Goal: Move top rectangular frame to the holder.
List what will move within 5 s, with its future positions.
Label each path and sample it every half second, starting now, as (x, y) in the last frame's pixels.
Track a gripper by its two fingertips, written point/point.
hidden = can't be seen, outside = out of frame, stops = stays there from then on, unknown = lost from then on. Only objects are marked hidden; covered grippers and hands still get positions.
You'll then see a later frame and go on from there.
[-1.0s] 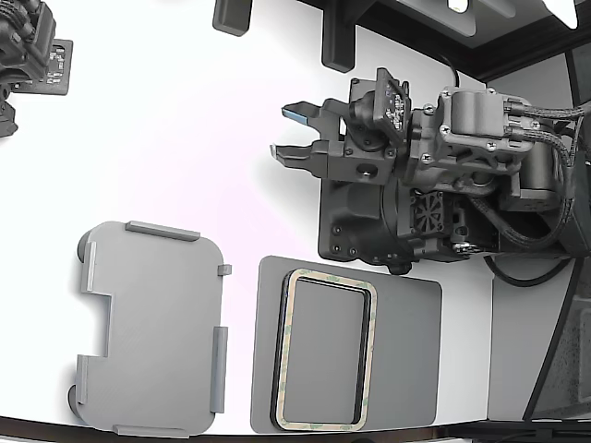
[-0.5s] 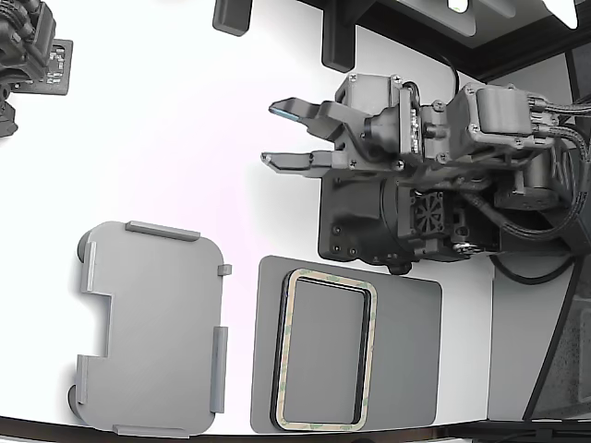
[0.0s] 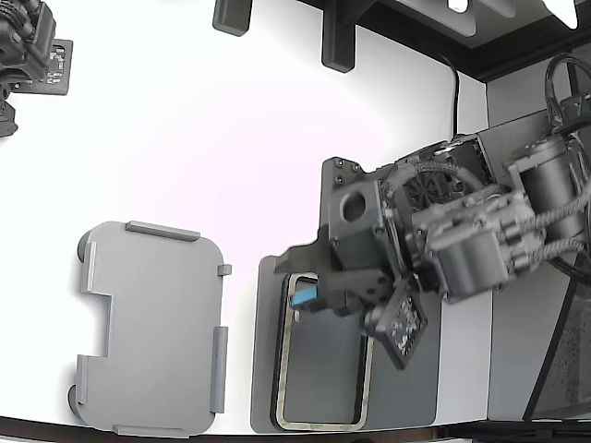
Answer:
rectangular frame with beige adhesive backing: (328, 352) (328, 352) (328, 352) (328, 352) (328, 352) (328, 352) (331, 352) (361, 383) (298, 374) (210, 352) (157, 338)
right gripper: (291, 303)/(275, 269) (306, 369)/(280, 353) (305, 389)/(277, 383) (295, 389)/(272, 386) (287, 387)/(271, 384) (281, 384)/(274, 382) (284, 385)/(277, 384) (304, 396)/(296, 391) (277, 366)/(270, 364) (237, 325)/(231, 327) (212, 299)/(207, 304)

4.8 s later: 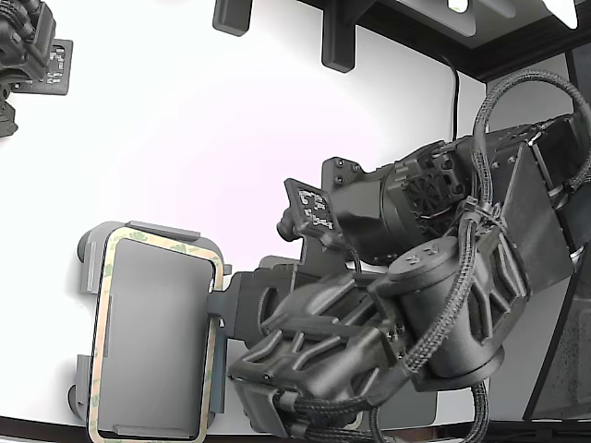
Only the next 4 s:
right gripper: (212, 300)/(208, 305) (212, 299)/(207, 304) (212, 298)/(206, 303) (209, 297)/(203, 303) (210, 296)/(204, 302) (211, 294)/(205, 300) (224, 225)/(209, 244) (245, 154)/(224, 186) (284, 90)/(273, 134)

